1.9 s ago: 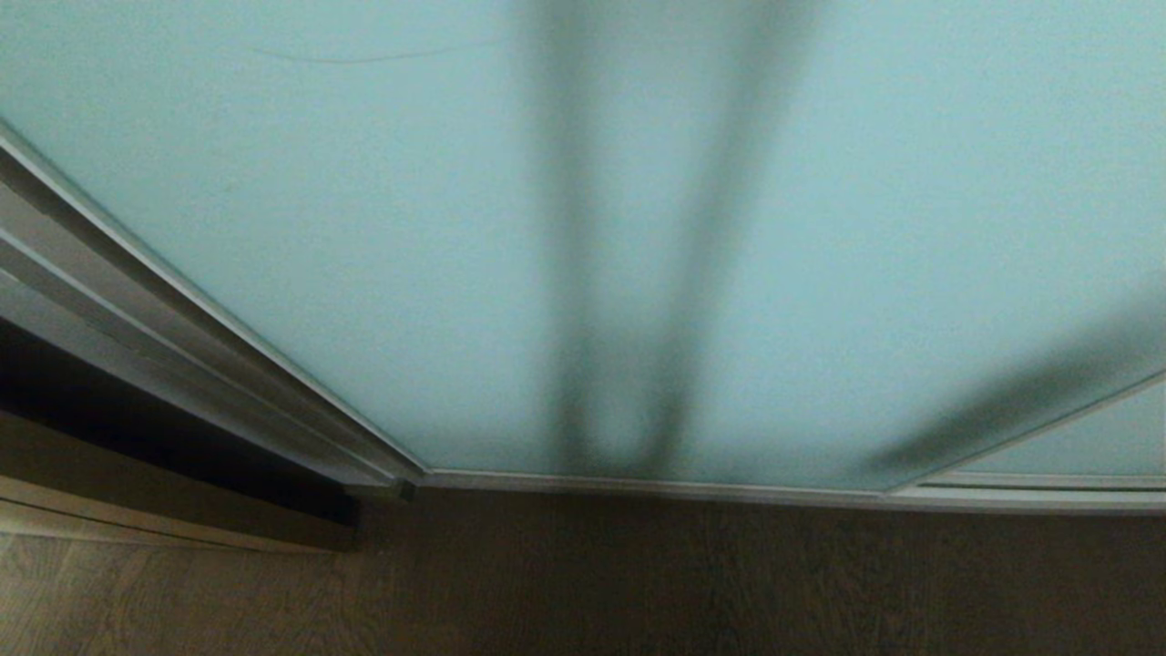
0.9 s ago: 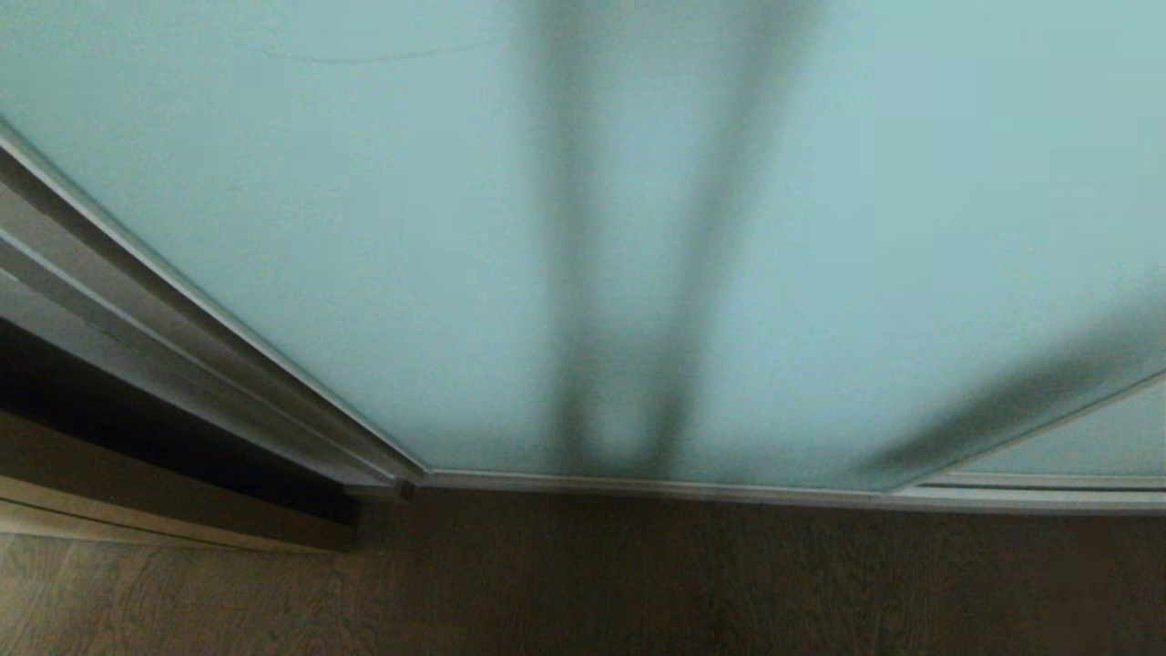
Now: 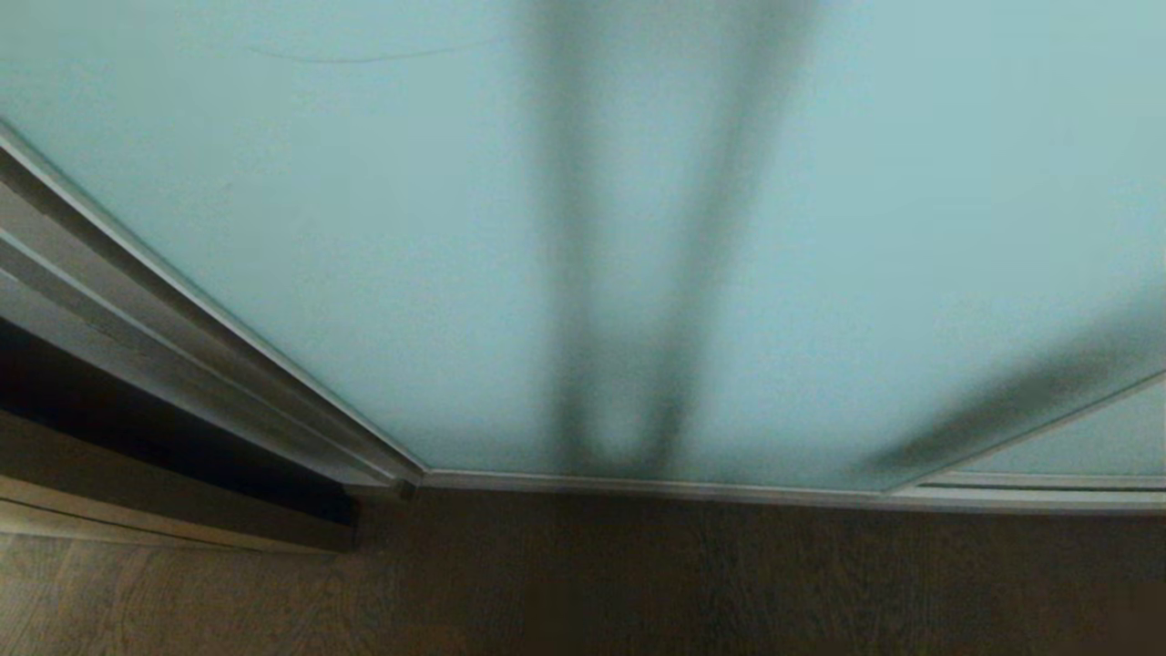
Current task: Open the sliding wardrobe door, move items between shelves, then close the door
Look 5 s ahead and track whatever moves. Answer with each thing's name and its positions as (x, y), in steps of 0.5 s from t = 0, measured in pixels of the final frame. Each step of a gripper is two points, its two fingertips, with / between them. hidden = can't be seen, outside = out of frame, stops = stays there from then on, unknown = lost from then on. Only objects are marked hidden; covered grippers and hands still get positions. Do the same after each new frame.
light blue sliding door: (623, 215) (630, 203) (630, 202) (630, 202) (630, 202) (630, 202) (630, 202) (630, 202) (652, 204) (685, 208) (717, 211)

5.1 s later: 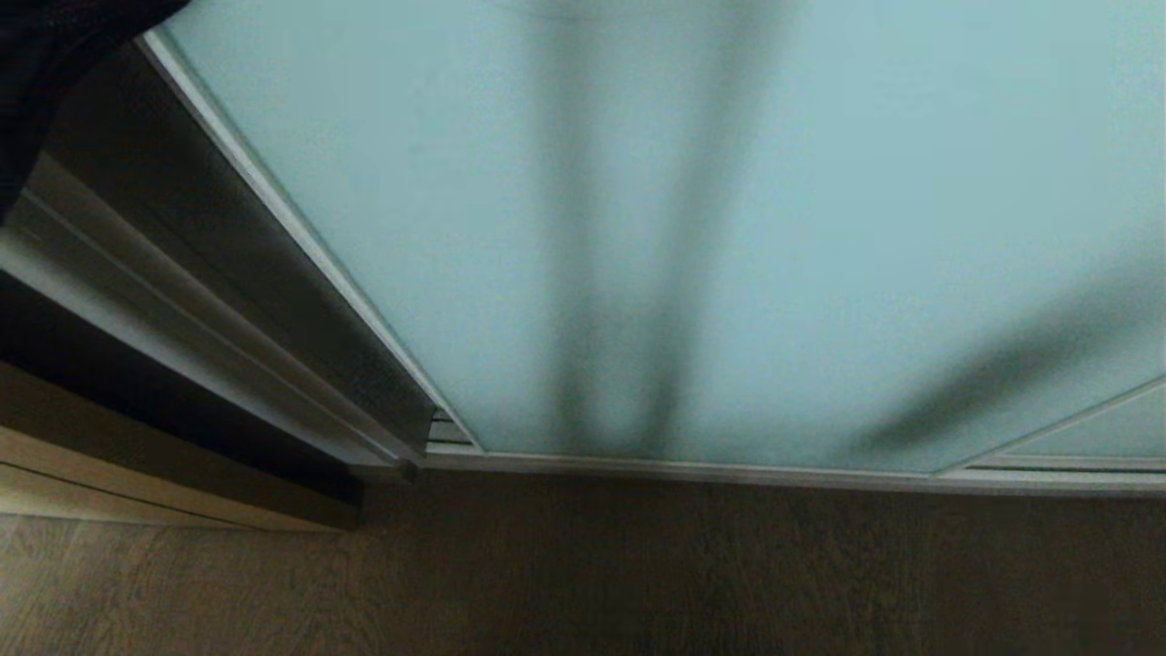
light blue sliding door: (722, 211) (773, 220) (839, 228) (903, 240) (957, 263) (1004, 291) (1035, 355) (1047, 391) (1059, 410) (1068, 416) (1072, 420)
robot's left gripper: outside outside outside outside outside (958, 53)/(962, 52) outside (234, 18)/(237, 18) outside outside outside

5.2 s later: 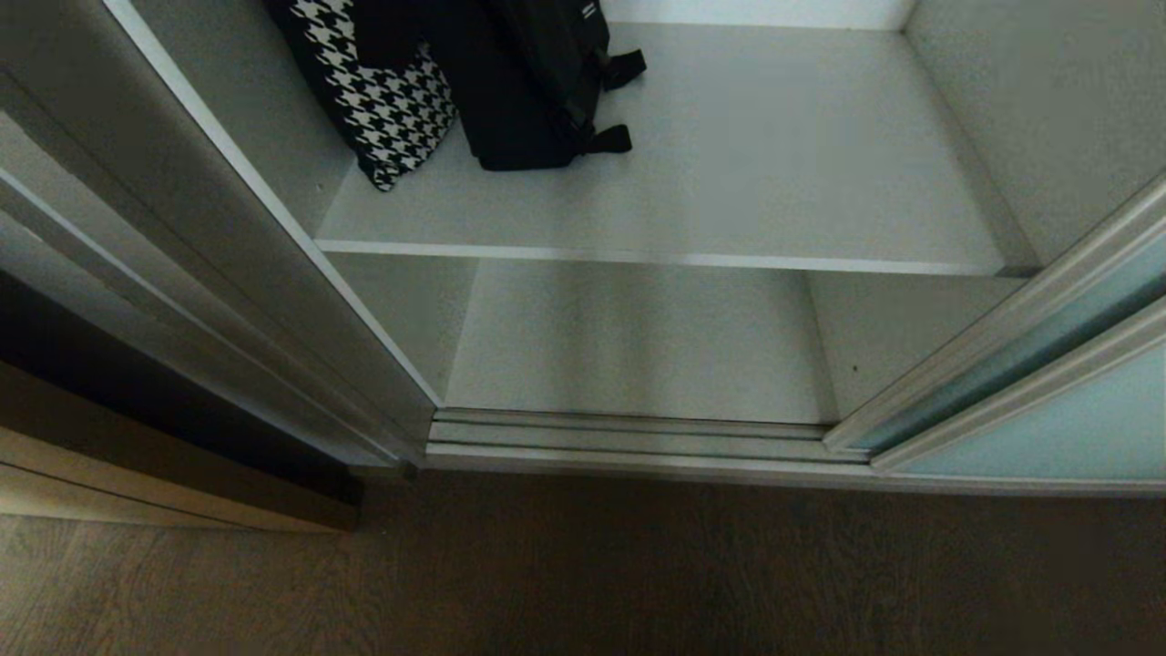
robot's left gripper: outside outside outside outside outside outside outside outside (104, 70)/(105, 69) (371, 85)/(424, 74) (394, 85)/(494, 77)

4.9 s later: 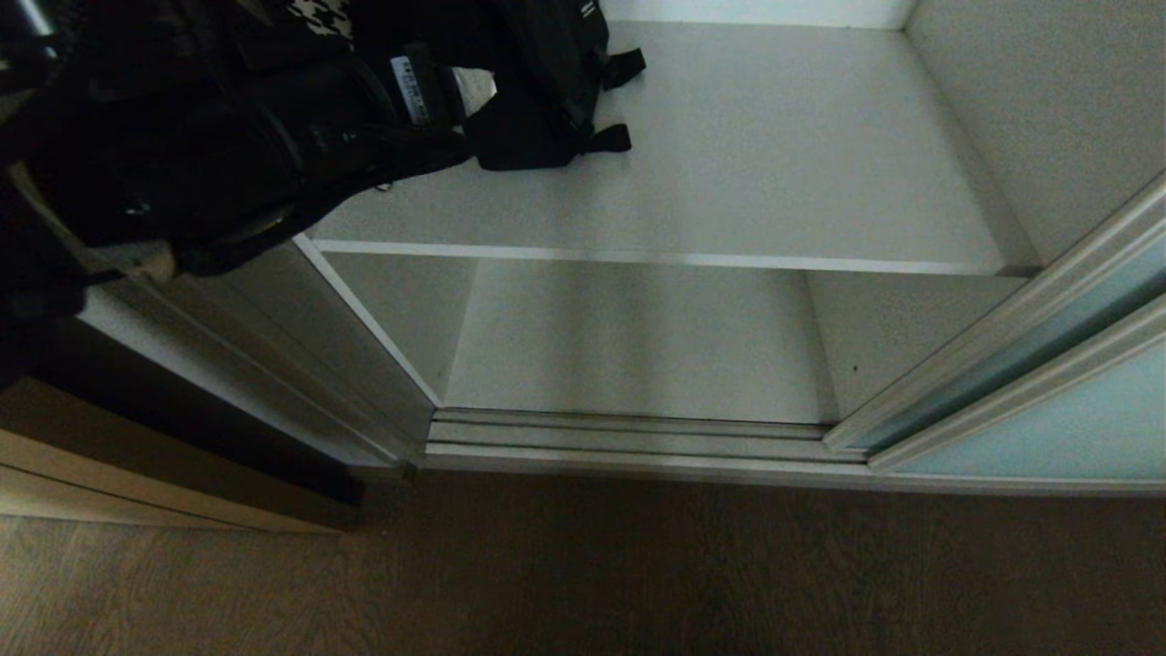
black backpack: (505, 69) (505, 69) (505, 69) (505, 69) (505, 69) (505, 69) (505, 71) (495, 65) (481, 56) (468, 59) (470, 83)
robot's left gripper: (393, 91)/(485, 82) (393, 52)/(509, 45) (421, 52)/(538, 47) (434, 38)/(548, 30) (382, 20)/(497, 15) (407, 42)/(515, 38) (432, 72)/(533, 68) (458, 66)/(500, 64) (455, 30)/(463, 29) outside outside

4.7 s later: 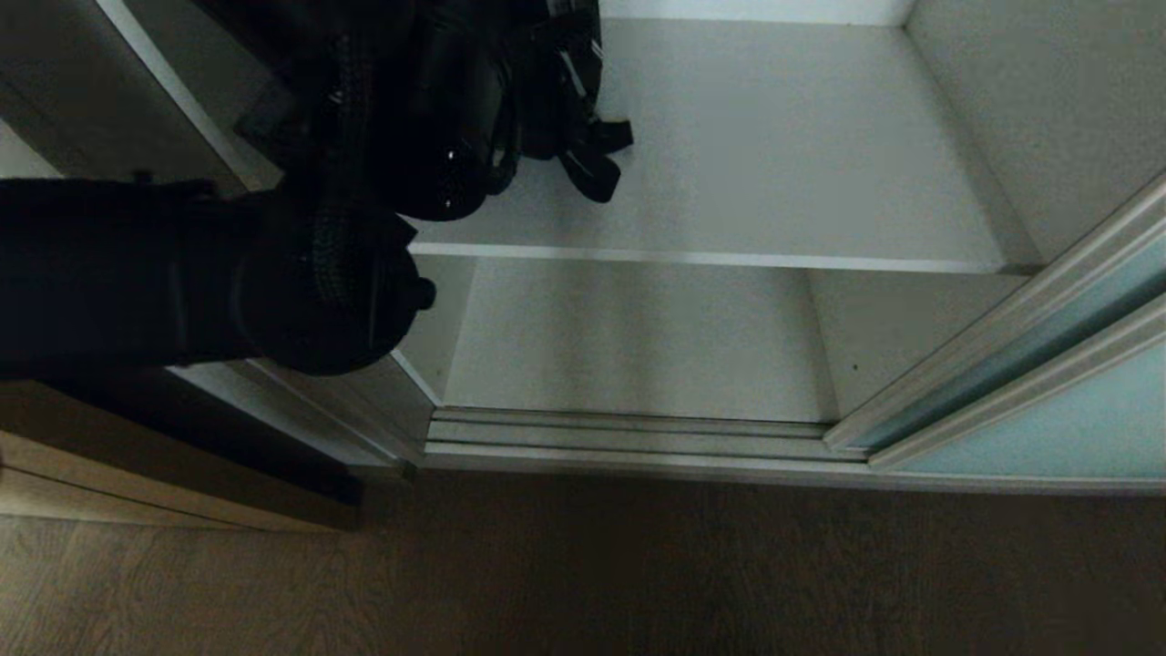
black backpack: (472, 71) (468, 93) (437, 115) (400, 132) (368, 149) (319, 160) (266, 155) (246, 177) (236, 194) (227, 246) (200, 346)
robot's left gripper: outside outside outside outside outside/(246, 1) (115, 53)/(130, 56) (36, 24)/(53, 27) outside/(16, 90) (2, 133)/(20, 135) (0, 238)/(17, 240) outside

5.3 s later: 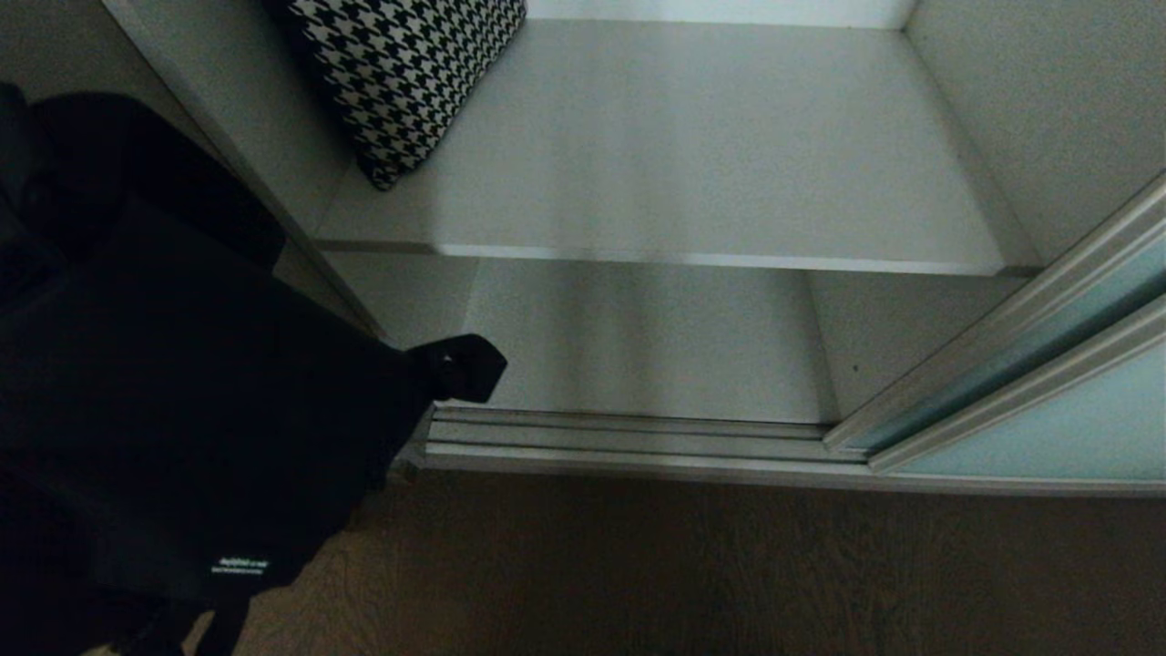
black backpack: (179, 412) (243, 547) (379, 629) (392, 623) (423, 594) (430, 589) (360, 580) (284, 571) (220, 564) (234, 572) (251, 587)
robot's left gripper: outside outside outside outside (349, 648)/(352, 654) (357, 645)/(360, 652) (205, 575)/(212, 580) outside outside outside outside

